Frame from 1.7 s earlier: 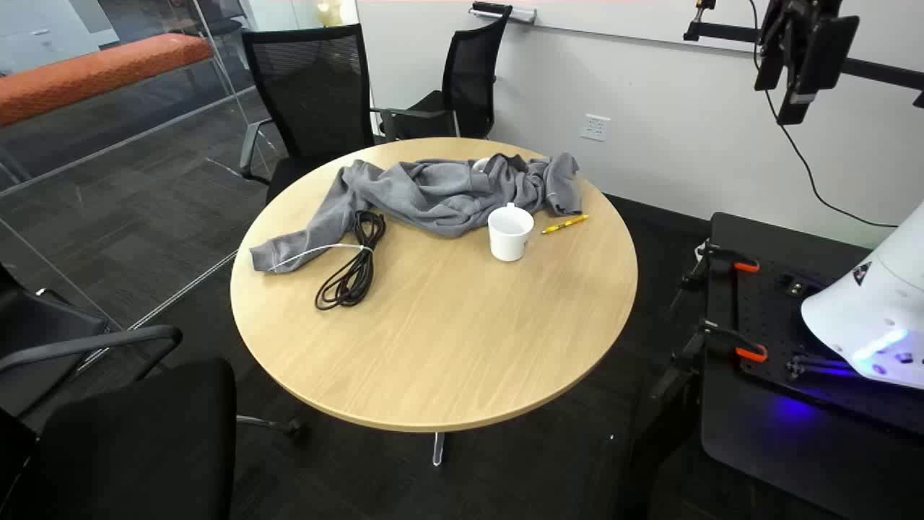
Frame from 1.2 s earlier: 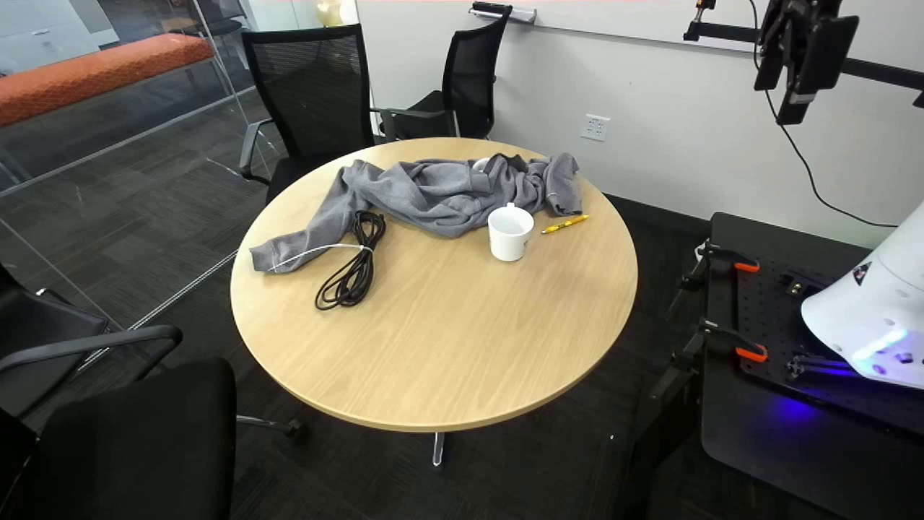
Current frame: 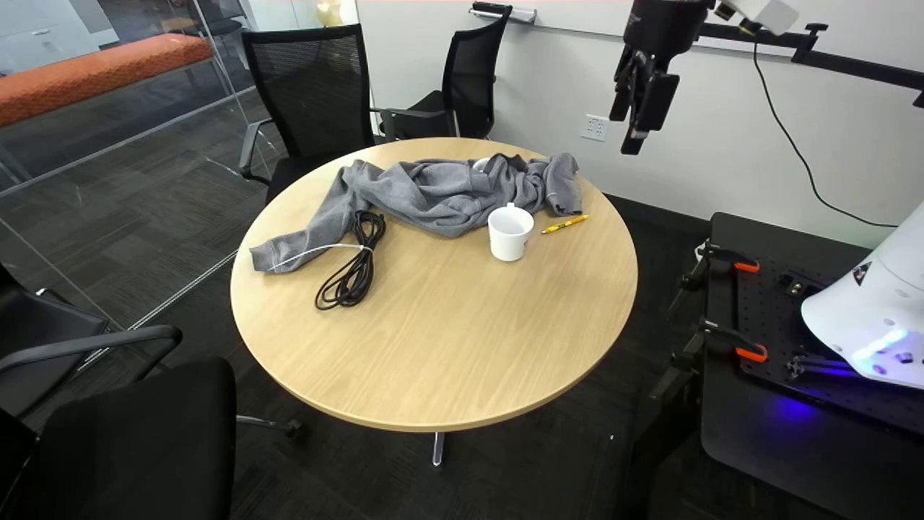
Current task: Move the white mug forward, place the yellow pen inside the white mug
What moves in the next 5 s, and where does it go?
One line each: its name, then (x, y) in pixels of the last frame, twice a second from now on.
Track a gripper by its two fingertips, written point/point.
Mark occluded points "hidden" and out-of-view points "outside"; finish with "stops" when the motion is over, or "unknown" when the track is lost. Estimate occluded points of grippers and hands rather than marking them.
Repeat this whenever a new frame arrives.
gripper: (613, 120)/(626, 151) (577, 148)/(594, 178) (562, 176)/(580, 205) (556, 183)/(573, 211) (550, 195)/(568, 223) (534, 209)/(552, 239) (525, 217)/(542, 246) (517, 228)/(534, 256) (509, 242)/(519, 260) (508, 246)/(510, 250) (507, 248)/(509, 252)

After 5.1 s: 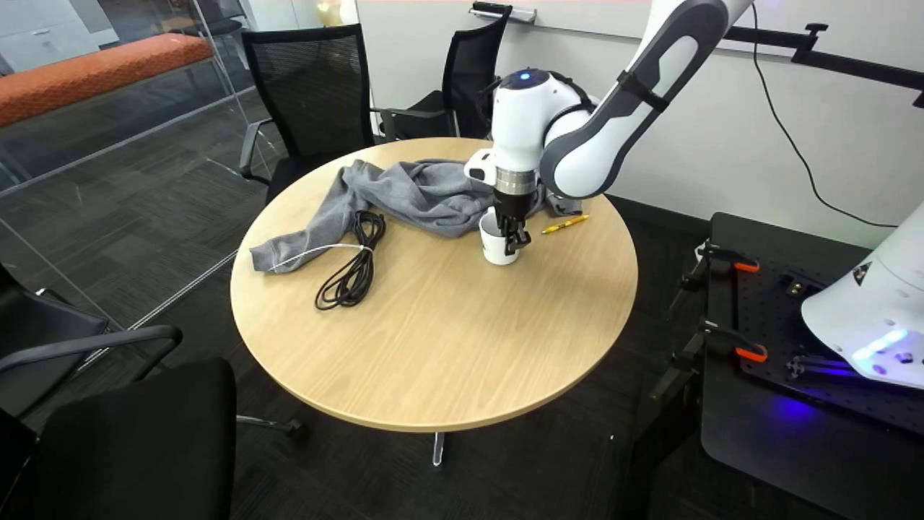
white mug: (501, 237) (501, 256) (506, 274) (511, 281) (514, 282) stops
gripper: (507, 249)/(509, 253) (506, 269)/(509, 273) (515, 292)/(517, 296) (522, 300)/(524, 304) (523, 298)/(526, 303) (524, 297)/(527, 302) (518, 288)/(525, 300) (516, 274)/(529, 296) (518, 238)/(540, 280) (524, 185)/(532, 227) (549, 134)/(556, 171)

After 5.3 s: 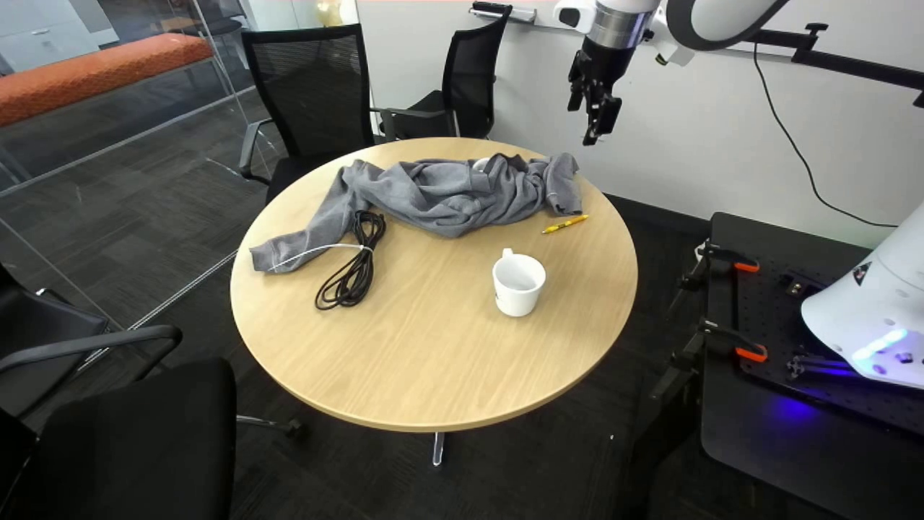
gripper: (571, 111)/(586, 143) (582, 102)/(610, 126) (575, 115)/(608, 135) (564, 140)/(597, 160) (564, 146)/(596, 165) (564, 153)/(596, 171) (559, 175)/(590, 193) (552, 194)/(582, 212) (551, 203)/(581, 220) (551, 210)/(579, 226) (554, 218)/(574, 229)

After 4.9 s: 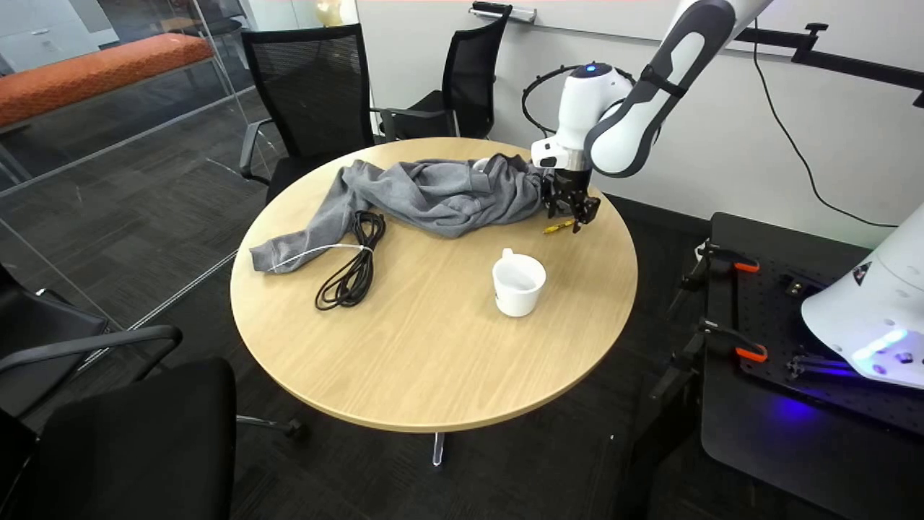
yellow pen: (564, 224) (564, 224) (564, 224) (565, 225) (562, 221) (552, 218) (538, 220) (525, 226) (515, 235) (505, 240) (497, 246)
gripper: (552, 215)/(576, 229) (560, 224)/(566, 227) (559, 223)/(564, 226) (557, 224)/(568, 230) (558, 224)/(564, 227) (545, 211)/(550, 215) (531, 212)/(536, 215) (517, 224)/(522, 227) (508, 234)/(513, 238) (495, 238)/(501, 243) (489, 246)/(496, 250)

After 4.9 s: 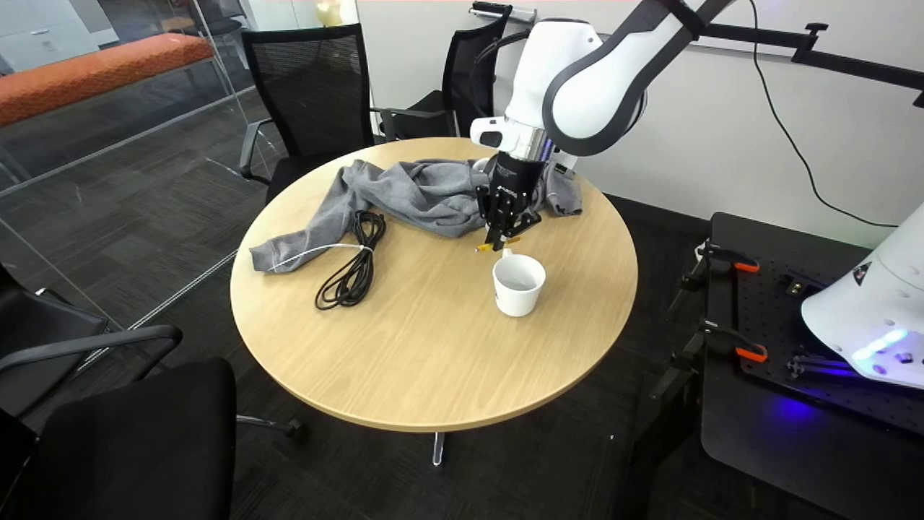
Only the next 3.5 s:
yellow pen: (498, 244) (494, 250) (501, 254) (512, 258) (523, 261) (520, 271) (511, 285) (517, 290)
gripper: (490, 243)/(496, 247) (486, 249)/(493, 253) (489, 253)/(496, 257) (505, 263)/(513, 266) (519, 265)/(528, 268) (520, 268)/(538, 272) (507, 263)/(553, 271) (512, 249)/(565, 259)

